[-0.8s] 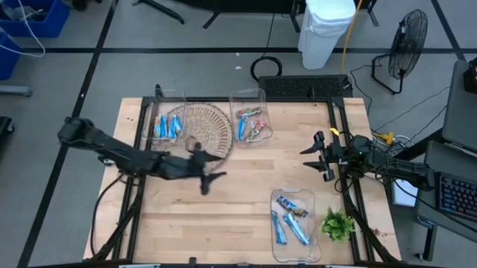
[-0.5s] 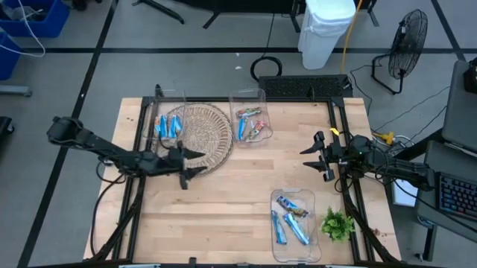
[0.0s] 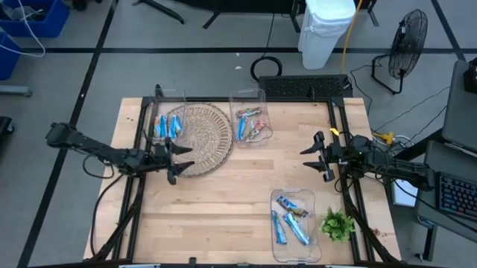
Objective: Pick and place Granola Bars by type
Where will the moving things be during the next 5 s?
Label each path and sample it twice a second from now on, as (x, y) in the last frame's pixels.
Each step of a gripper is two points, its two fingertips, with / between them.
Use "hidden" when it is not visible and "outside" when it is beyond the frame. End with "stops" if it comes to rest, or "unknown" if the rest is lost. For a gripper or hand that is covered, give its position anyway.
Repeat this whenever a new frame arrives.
robot's left gripper: (193, 150)/(195, 163) (185, 150)/(185, 163) stops

